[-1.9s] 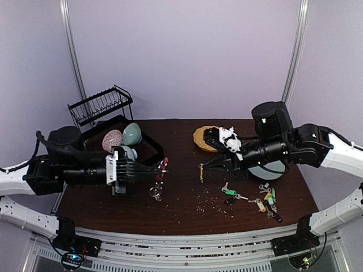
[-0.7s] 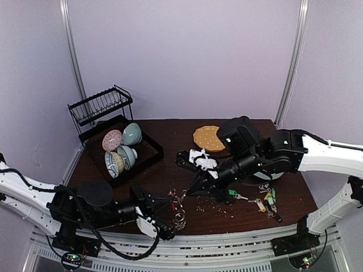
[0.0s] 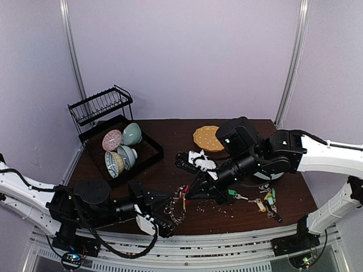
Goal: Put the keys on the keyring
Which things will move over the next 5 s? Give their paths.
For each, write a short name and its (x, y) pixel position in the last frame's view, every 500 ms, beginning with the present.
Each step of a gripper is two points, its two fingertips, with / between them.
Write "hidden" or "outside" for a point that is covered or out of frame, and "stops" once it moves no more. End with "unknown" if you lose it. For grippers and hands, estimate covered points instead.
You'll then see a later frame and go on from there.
large keyring with red handle: (178, 205) (179, 213) (179, 209) (176, 209) (180, 210) (178, 210) (181, 206) (186, 200) (191, 195) (194, 195) (197, 194)
key with yellow tag: (184, 200) (182, 200) (182, 199) (181, 201) (181, 204) (179, 208) (175, 204) (179, 198) (185, 193) (184, 188) (184, 188)
key with red tag: (185, 197) (187, 203) (176, 203) (184, 205) (186, 205) (181, 206) (185, 202) (190, 195) (196, 187) stops
left gripper: (172, 195)/(172, 197) (174, 196)/(174, 198) (173, 197)/(173, 199) (174, 197)/(174, 199) (175, 198)/(175, 200) (175, 197)/(175, 199) (176, 193)/(177, 195) (177, 187)/(178, 190) (178, 182)/(179, 184) (176, 179)/(177, 181) (176, 180)/(177, 182)
right gripper: (185, 195)/(186, 197) (184, 194)/(185, 197) (184, 194)/(185, 196) (183, 196)/(184, 198) (183, 198)/(183, 201) (181, 200)/(182, 202) (179, 197)/(180, 199) (177, 192)/(178, 194) (176, 186)/(178, 189) (177, 176)/(179, 178) (192, 166)/(191, 175)

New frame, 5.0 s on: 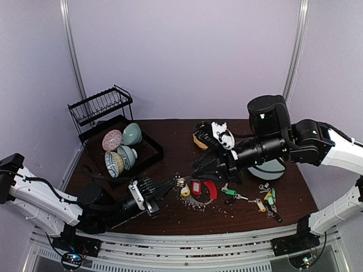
large keyring with red handle: (197, 194) (199, 194) (194, 192) (187, 195) (177, 196) (180, 197) (177, 196) (179, 194) (186, 189) (182, 182) (183, 182)
key with yellow tag: (184, 188) (185, 189) (185, 188) (186, 189) (186, 189) (184, 190) (183, 189) (184, 189) (182, 181) (175, 171) (173, 168)
key with red tag: (196, 186) (197, 188) (193, 184) (180, 185) (176, 187) (181, 184) (178, 183) (175, 185) (181, 181) (184, 174) (186, 174)
left gripper: (176, 180)/(177, 182) (177, 180)/(178, 182) (176, 180)/(177, 183) (177, 181)/(178, 184) (177, 181)/(178, 183) (177, 181)/(178, 183) (176, 180)/(176, 182) (175, 180)/(176, 182) (169, 174)/(172, 181) (160, 162)/(167, 176) (166, 156)/(176, 171)
right gripper: (192, 165)/(191, 175) (192, 171)/(187, 181) (189, 165)/(188, 175) (187, 171)/(187, 180) (186, 172)/(187, 180) (184, 173)/(186, 181) (183, 173)/(185, 181) (182, 174)/(183, 180) (182, 171)/(183, 173) (181, 163)/(182, 165) (178, 163)/(179, 165)

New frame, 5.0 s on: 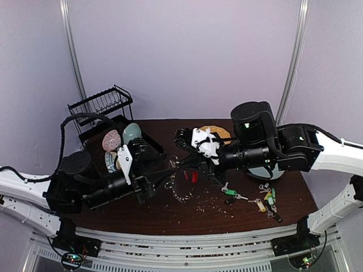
large keyring with red handle: (183, 182) (177, 179) (175, 181) (178, 176) (180, 171) (172, 167) (174, 173) (176, 179) (175, 180) (172, 182) (169, 184)
key with yellow tag: (172, 168) (170, 167) (171, 159) (171, 158) (174, 163) (175, 162) (173, 166) (172, 169) (170, 171) (167, 172) (165, 174)
key with red tag: (186, 174) (182, 172) (183, 172) (176, 168) (181, 165) (163, 163) (168, 166) (173, 169) (174, 170) (173, 172) (173, 174)
left gripper: (166, 155)/(176, 171) (167, 158)/(179, 175) (170, 159)/(171, 161) (169, 158)/(170, 160) (167, 161)/(170, 167) (145, 149)/(154, 175) (157, 151)/(162, 167) (169, 153)/(170, 158) (171, 155)/(171, 157) (170, 158)/(170, 160) (168, 161)/(168, 163)
right gripper: (178, 163)/(179, 165) (177, 159)/(178, 162) (177, 158)/(178, 160) (177, 157)/(178, 159) (178, 151)/(178, 154) (174, 150)/(174, 152) (175, 151)/(175, 156) (177, 152)/(177, 160) (176, 151)/(175, 160) (175, 150)/(175, 160) (173, 149)/(174, 159)

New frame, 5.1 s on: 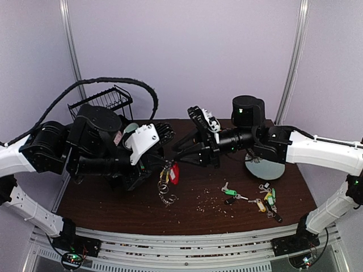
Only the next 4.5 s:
large keyring with red handle: (168, 185) (171, 183) (173, 179) (173, 175) (176, 176) (169, 174) (174, 192) (181, 214) (171, 209) (171, 209)
key with yellow tag: (164, 174) (165, 176) (166, 173) (165, 167) (168, 163) (169, 162) hidden hidden (172, 192) (172, 192)
key with red tag: (172, 174) (168, 174) (168, 171) (167, 166) (172, 167) (162, 163) hidden hidden (187, 195) (187, 195)
left gripper: (167, 162)/(167, 164) (166, 162)/(166, 164) (163, 165)/(164, 171) (161, 168)/(164, 179) (166, 164)/(168, 170) (158, 157)/(167, 174) (143, 158)/(155, 178) (129, 161)/(142, 178) (116, 157)/(133, 171) (112, 152)/(113, 167)
right gripper: (173, 148)/(174, 159) (168, 158)/(169, 164) (167, 159)/(168, 161) (167, 153)/(168, 156) (170, 152)/(170, 155) (172, 148)/(172, 151) (179, 170)/(181, 175) (184, 193)/(190, 202) (175, 157)/(187, 168) (255, 134)/(258, 148)

